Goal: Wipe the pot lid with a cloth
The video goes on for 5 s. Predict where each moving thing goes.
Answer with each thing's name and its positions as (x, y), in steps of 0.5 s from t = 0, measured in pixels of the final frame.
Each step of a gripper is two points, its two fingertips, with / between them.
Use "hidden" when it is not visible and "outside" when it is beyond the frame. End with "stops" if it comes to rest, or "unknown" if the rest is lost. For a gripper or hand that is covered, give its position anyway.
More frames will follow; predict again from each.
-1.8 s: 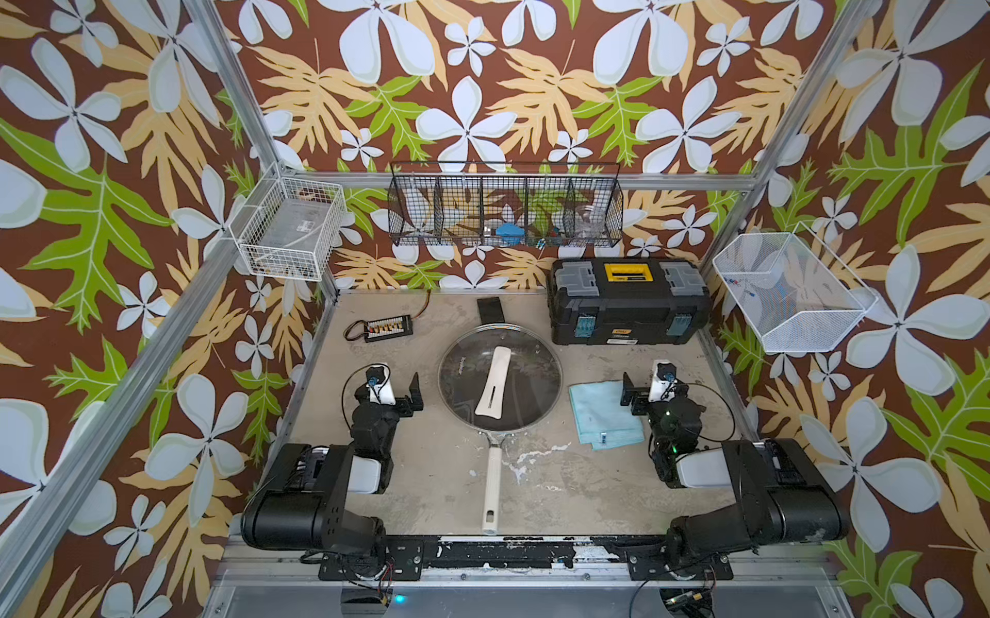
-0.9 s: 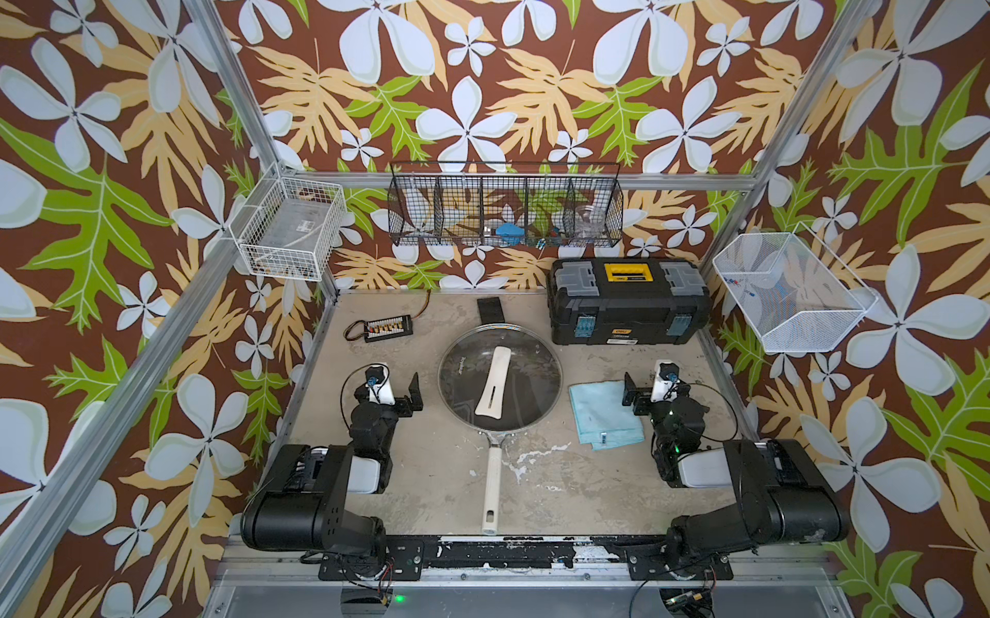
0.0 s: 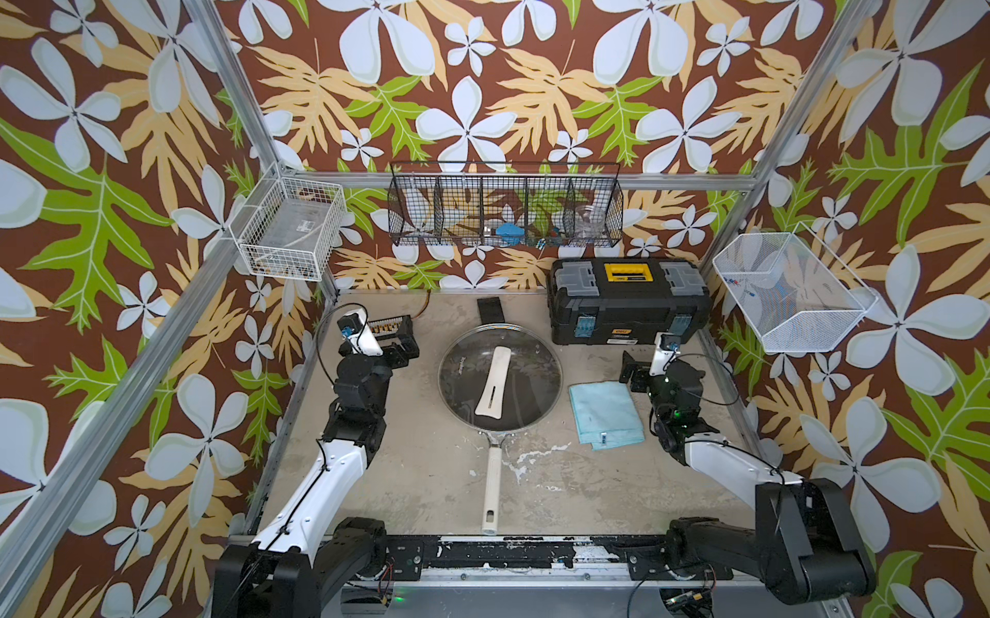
robot's left gripper: (366, 329)/(407, 320) (420, 323)/(460, 322) (461, 337)/(498, 342) (477, 353)/(510, 361) (480, 365)/(507, 374) (486, 370)/(512, 379) (487, 375)/(509, 383) (490, 374)/(506, 380) (490, 375)/(506, 380) (490, 373)/(507, 376) (483, 377)/(500, 378)
robot's right gripper: (626, 353)/(666, 356) (614, 363)/(653, 365) (606, 386)/(643, 385) (598, 405)/(633, 401) (594, 414)/(625, 409) (593, 415)/(608, 412) (595, 407)/(597, 406) (606, 410)/(608, 410) (609, 406)/(611, 406) stops

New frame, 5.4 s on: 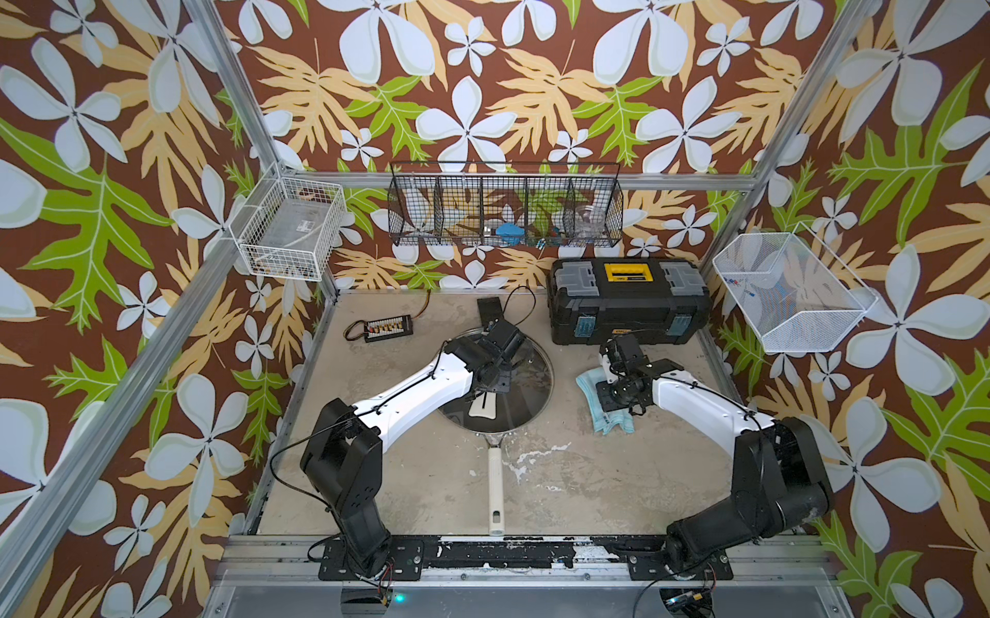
glass pot lid with cream handle: (493, 375) (486, 366) (492, 357) (516, 356) (532, 352) (542, 349) (545, 348) (546, 349) (547, 348) (549, 340) (548, 335)
light blue cloth: (605, 400) (611, 386) (611, 364) (598, 349) (591, 335) (583, 323) (574, 316) (567, 309) (562, 301) (555, 297) (544, 308)
robot's left gripper: (480, 378)/(498, 380) (467, 363)/(486, 366) (464, 358)/(482, 364) (481, 360)/(496, 372) (497, 354)/(507, 368) (500, 346)/(507, 362) (506, 345)/(511, 362) (509, 348)/(512, 364) (511, 349)/(513, 363) (513, 341)/(514, 356) (512, 337)/(513, 352)
robot's right gripper: (609, 399)/(612, 398) (615, 383)/(618, 382) (617, 365)/(619, 365) (597, 348)/(599, 346) (591, 332)/(592, 330) (584, 320)/(585, 319) (570, 312)/(570, 310) (562, 305)/(562, 303) (554, 292)/(554, 290) (546, 284)/(546, 283) (530, 297)/(530, 296)

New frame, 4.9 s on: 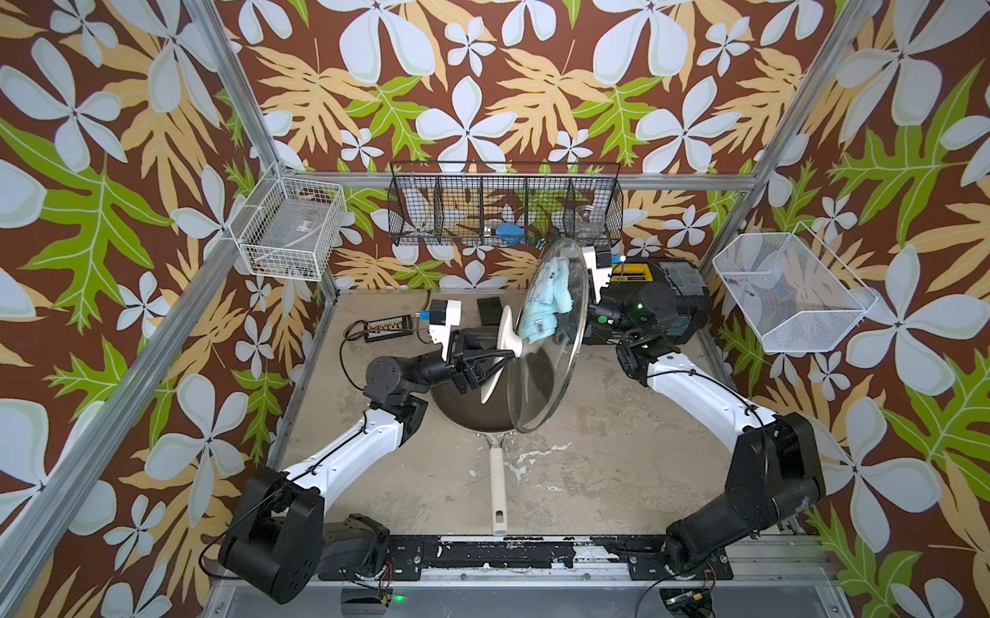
light blue cloth: (546, 303) (533, 329) (531, 360) (543, 373) (551, 356) (554, 323) (557, 287) (549, 265) (537, 269) (531, 291) (530, 323)
robot's right gripper: (534, 293)/(534, 291) (516, 326)/(517, 324) (516, 357)/(516, 355) (532, 375)/(531, 373) (538, 358)/(537, 355) (543, 322)/(543, 320) (540, 283)/(540, 280) (534, 254)/(533, 252) (520, 260)/(520, 259) (513, 289)/(513, 288) (508, 322)/(508, 321)

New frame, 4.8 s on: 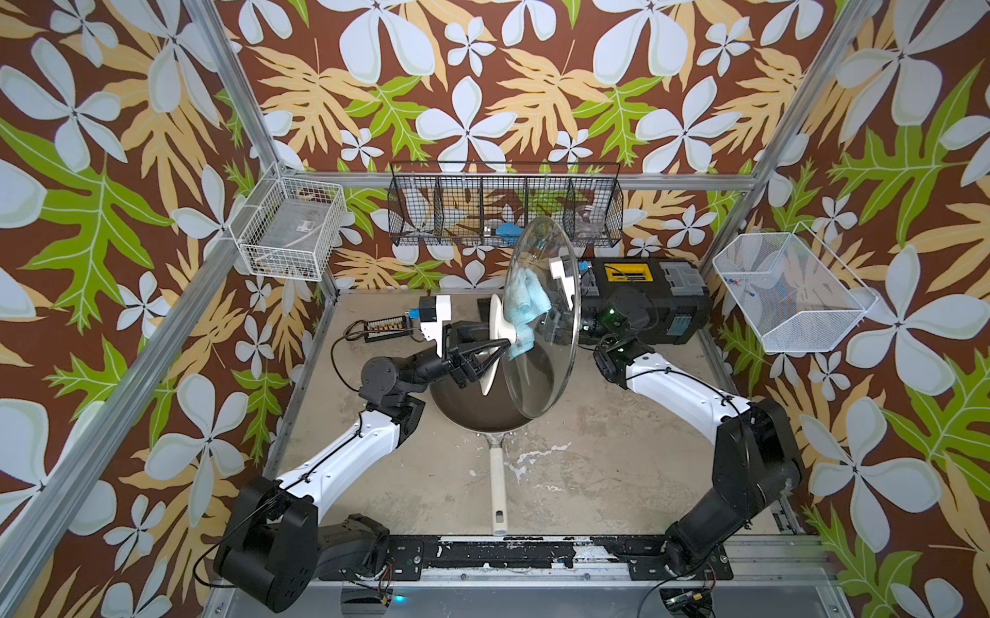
glass pot lid with cream handle: (541, 318) (544, 321) (543, 323) (529, 327) (515, 340) (509, 361) (518, 375) (521, 383) (529, 380) stops
light blue cloth: (526, 311) (535, 341) (549, 328) (561, 329) (578, 327) (589, 321) (577, 314) (551, 331) (517, 329) (500, 328) (487, 328)
robot's left gripper: (505, 325)/(508, 341) (507, 326)/(510, 343) (506, 329)/(509, 345) (500, 334)/(508, 345) (487, 339)/(500, 350) (483, 355)/(494, 369) (497, 366)/(504, 384) (505, 373)/(510, 393) (511, 370)/(516, 389) stops
robot's right gripper: (508, 310)/(507, 308) (518, 341)/(518, 340) (534, 326)/(533, 324) (549, 304)/(551, 303) (576, 324)/(578, 324) (593, 316)/(595, 315) (573, 309)/(575, 308) (546, 328)/(548, 327) (516, 339)/(518, 337) (488, 345)/(489, 344) (481, 344)/(483, 342)

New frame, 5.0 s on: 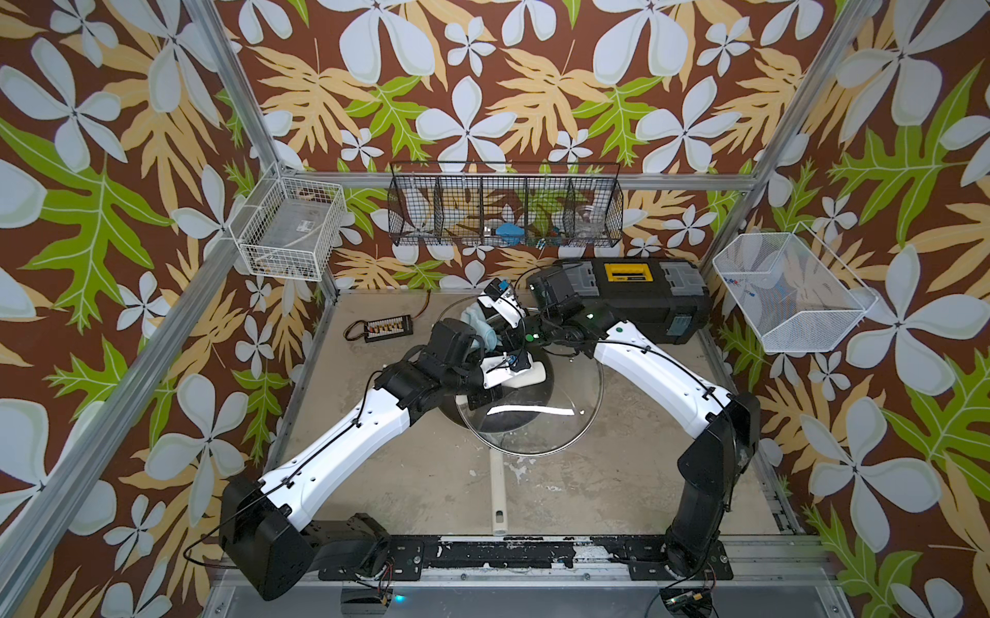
glass pot lid with cream handle: (531, 382) (526, 386) (524, 385) (529, 379) (531, 377) (523, 377) (508, 374) (502, 368) (503, 365) (504, 370) (505, 374)
light blue cloth: (487, 328) (527, 326) (543, 326) (498, 324) (483, 324) (518, 320) (531, 332) (546, 358) (551, 366) (537, 337) (525, 318)
robot's left gripper: (512, 370)/(517, 390) (510, 372)/(514, 392) (510, 372)/(515, 392) (515, 365)/(519, 385) (516, 364)/(520, 384) (508, 365)/(513, 385) (496, 361)/(502, 380) (491, 355)/(499, 373) (493, 349)/(502, 368) (494, 354)/(502, 373) (496, 358)/(503, 377)
robot's right gripper: (481, 344)/(483, 342) (525, 326)/(527, 324) (537, 323)/(539, 322) (495, 335)/(496, 334) (479, 339)/(480, 338) (514, 320)/(516, 319) (526, 324)/(528, 323) (542, 359)/(544, 358) (553, 371)/(555, 369) (535, 335)/(536, 333) (519, 310)/(520, 309)

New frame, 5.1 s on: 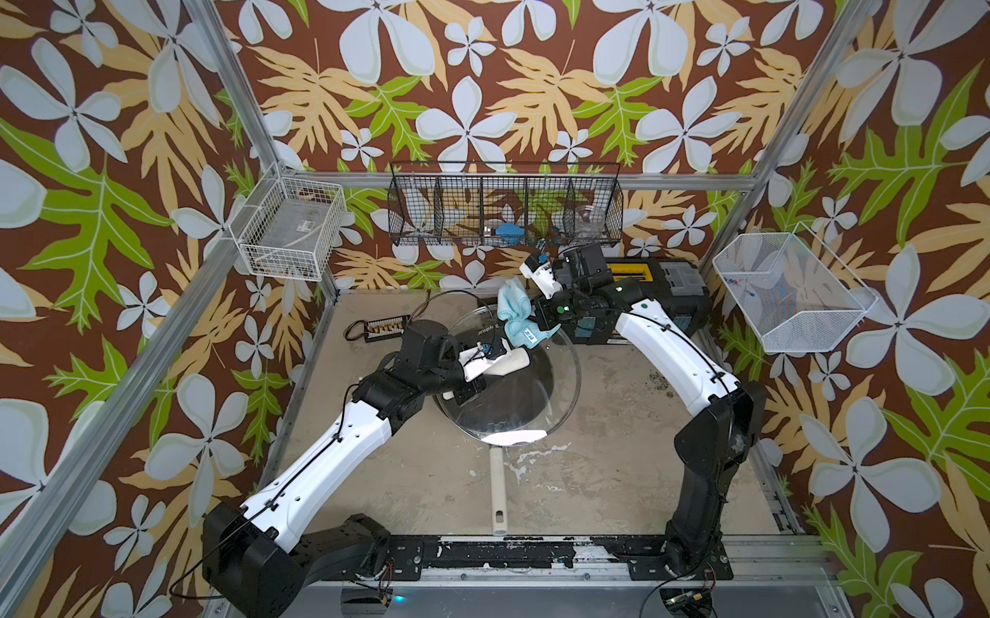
glass pot lid with cream handle: (506, 374) (504, 372) (503, 364) (501, 362) (502, 361) (503, 360) (502, 359) (501, 359) (500, 356) stops
light blue cloth: (523, 315) (543, 348) (559, 375) (544, 385) (515, 402) (503, 407) (529, 385) (555, 363) (539, 372) (515, 389) (503, 396)
robot's left gripper: (495, 358)/(503, 377) (493, 356)/(501, 375) (492, 352)/(500, 370) (492, 347)/(501, 365) (491, 348)/(501, 366) (492, 344)/(502, 361) (491, 343)/(501, 361) (488, 346)/(498, 364) (489, 341)/(499, 359) (486, 340)/(498, 356) (485, 336)/(498, 350)
robot's right gripper: (520, 314)/(521, 313) (541, 348)/(542, 347) (559, 376)/(561, 375) (545, 382)/(547, 380) (505, 404)/(507, 402) (497, 409)/(498, 407) (517, 390)/(519, 388) (555, 359)/(557, 358) (545, 363)/(547, 362) (512, 390)/(514, 388) (500, 395)/(502, 393)

